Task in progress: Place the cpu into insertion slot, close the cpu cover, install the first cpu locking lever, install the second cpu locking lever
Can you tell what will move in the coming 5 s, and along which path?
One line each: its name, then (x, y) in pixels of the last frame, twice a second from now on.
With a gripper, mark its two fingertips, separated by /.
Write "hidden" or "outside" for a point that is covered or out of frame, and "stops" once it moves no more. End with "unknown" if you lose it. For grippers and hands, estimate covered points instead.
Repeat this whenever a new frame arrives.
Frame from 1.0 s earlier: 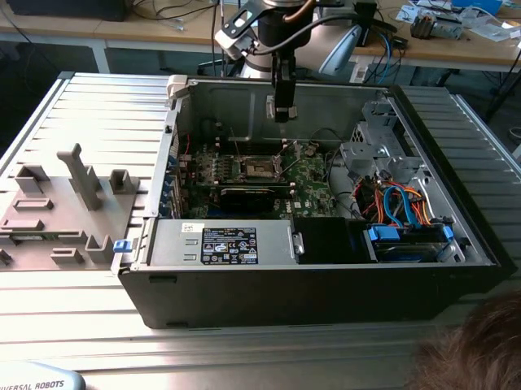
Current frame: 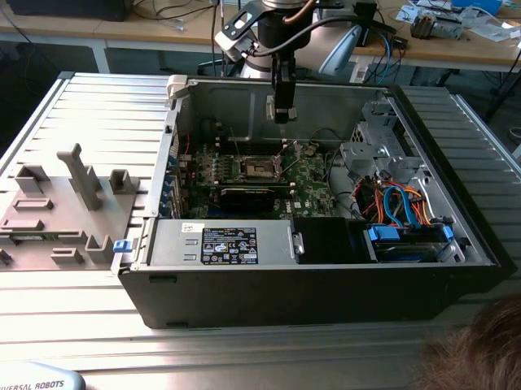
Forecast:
silver square CPU: (282, 110) (282, 111) (281, 111) (281, 113) (280, 115) (280, 118) stops
gripper: (281, 122)/(280, 107) (281, 122)/(280, 107) (281, 123)/(280, 108) (281, 123)/(280, 108) (281, 127)/(280, 112) (280, 130)/(279, 115) stops

